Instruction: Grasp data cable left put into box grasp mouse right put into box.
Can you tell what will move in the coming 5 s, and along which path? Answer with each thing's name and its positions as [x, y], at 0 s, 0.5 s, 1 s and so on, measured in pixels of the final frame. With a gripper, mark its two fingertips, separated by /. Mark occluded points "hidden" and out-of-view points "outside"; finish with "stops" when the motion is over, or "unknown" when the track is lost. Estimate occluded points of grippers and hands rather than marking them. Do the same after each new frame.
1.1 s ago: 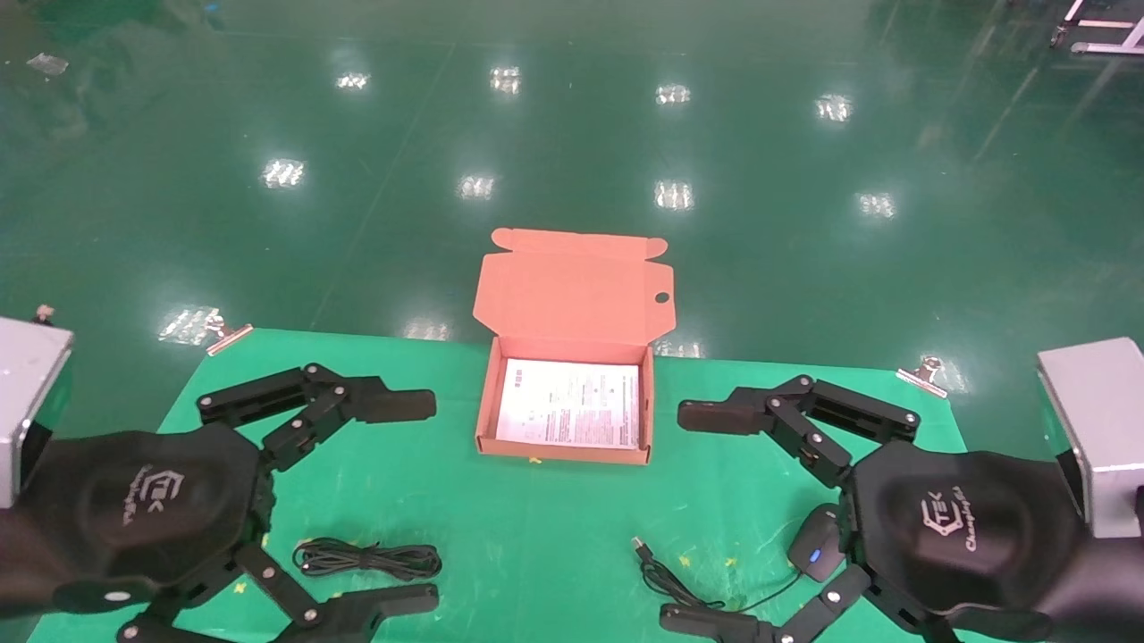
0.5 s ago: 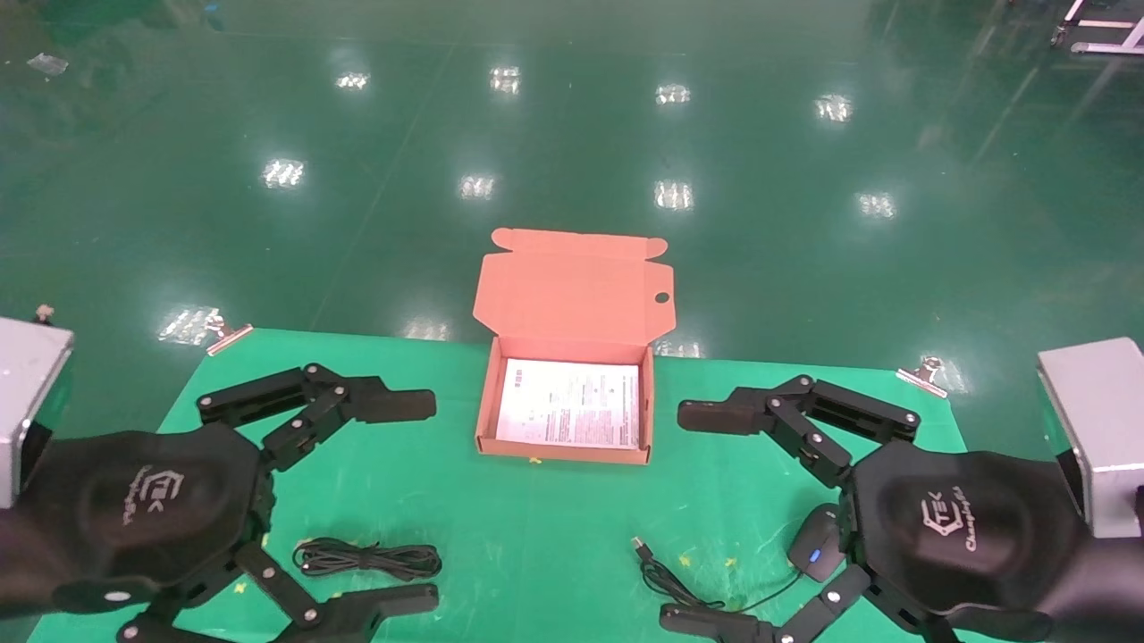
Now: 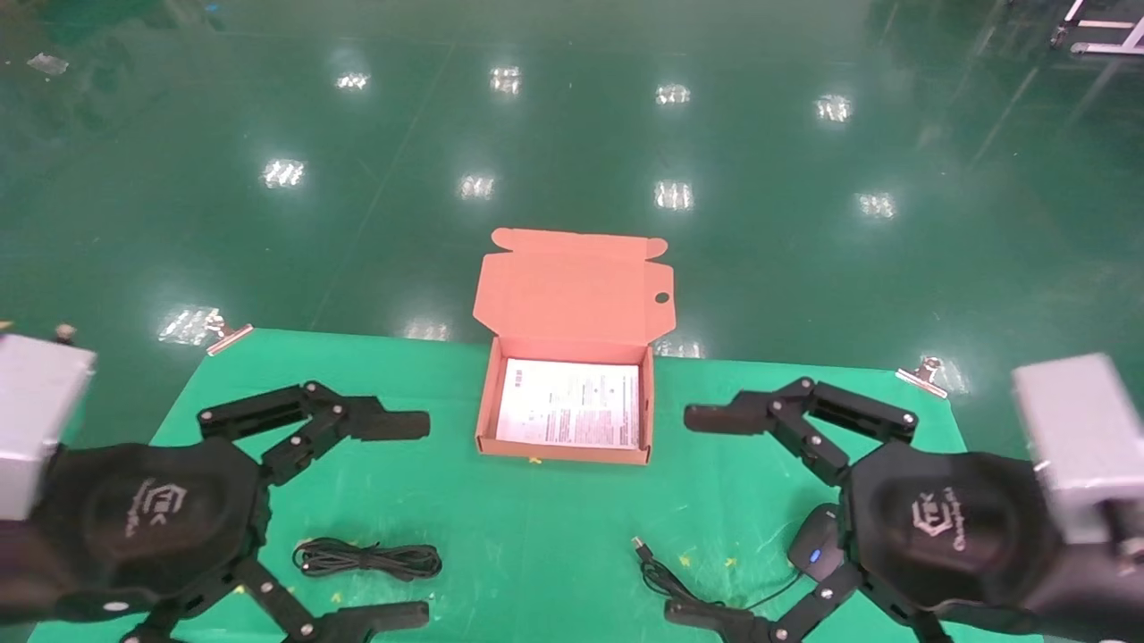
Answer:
black bundled data cable: [366, 559] [366, 559] [366, 559] [366, 559] [366, 559] [366, 559] [368, 554] [370, 547] [372, 538] [365, 397] [417, 205]
black wired mouse: [819, 541] hidden hidden [819, 541] [819, 541] [819, 541] [819, 541] [819, 541] [819, 541] [779, 434] [585, 221]
robot's left gripper: [418, 597]/[422, 452] [401, 641]/[419, 527] [354, 608]/[375, 521] [364, 579]/[365, 508] [362, 584]/[359, 517] [354, 581]/[352, 517] [358, 577]/[356, 522] [362, 565]/[360, 535] [362, 539]/[362, 529] [366, 384]/[366, 376] [398, 218]/[396, 209]
robot's right gripper: [691, 602]/[696, 458] [745, 630]/[714, 520] [781, 609]/[741, 526] [744, 633]/[730, 552] outside/[709, 569] outside/[706, 571] [706, 637]/[704, 576] [702, 623]/[701, 591] [708, 571]/[708, 562] [716, 319]/[718, 313] [589, 135]/[591, 127]

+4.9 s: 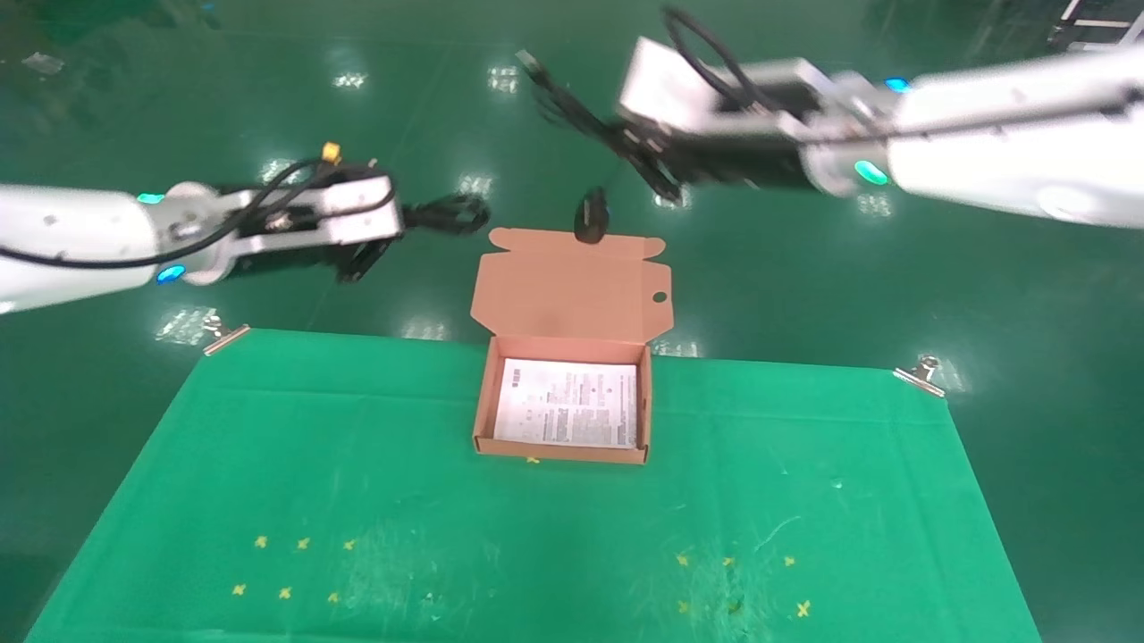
black bundled data cable: [417, 216] [420, 159] [340, 202] [295, 227] [297, 229] [297, 229] [313, 236] [398, 264] [515, 312] [583, 368] [592, 390]
black wired mouse: [592, 216] [556, 241] [563, 259] [537, 353] [529, 405] [546, 416] [544, 417] [549, 419] [545, 420] stops
robot's left gripper: [395, 240]/[394, 232] [392, 180]/[390, 171] [328, 211]/[326, 203] [273, 240]/[271, 231] [267, 244]/[265, 235] [267, 244]/[265, 236] [282, 249]/[280, 241] [393, 278]/[391, 271] [514, 322]/[513, 315] [568, 373]/[568, 366] [580, 386]/[580, 377]
robot's right gripper: [612, 157]/[614, 150] [545, 100]/[547, 92] [536, 143]/[537, 136] [506, 248]/[508, 242] [527, 328]/[529, 323] [558, 374]/[560, 369] [559, 378]/[561, 370] [613, 321]/[621, 296] [704, 278]/[729, 223] [766, 279]/[803, 205] [777, 281]/[816, 205]

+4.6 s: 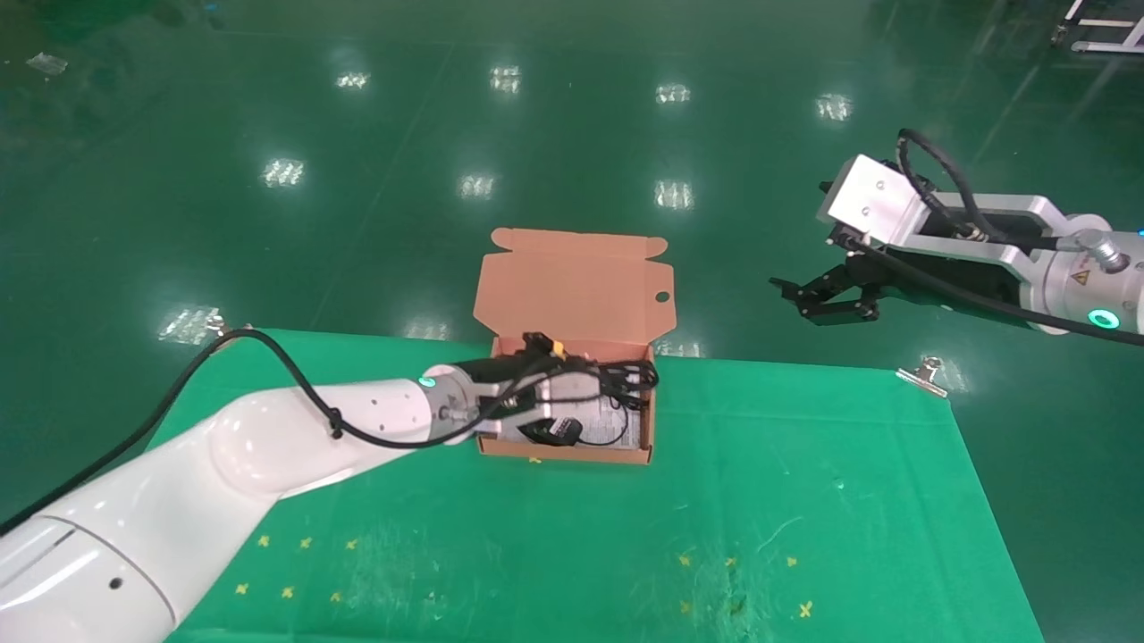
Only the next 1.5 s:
black bundled data cable: [597, 379] [591, 393] [584, 408] [579, 420]
robot's left gripper: [575, 379]/[575, 372] [579, 385]/[579, 375] [551, 270]/[545, 242] [523, 218]/[500, 164]
robot's right gripper: [772, 281]/[810, 205] [777, 281]/[815, 204] [778, 200]/[821, 113] [763, 207]/[802, 119]

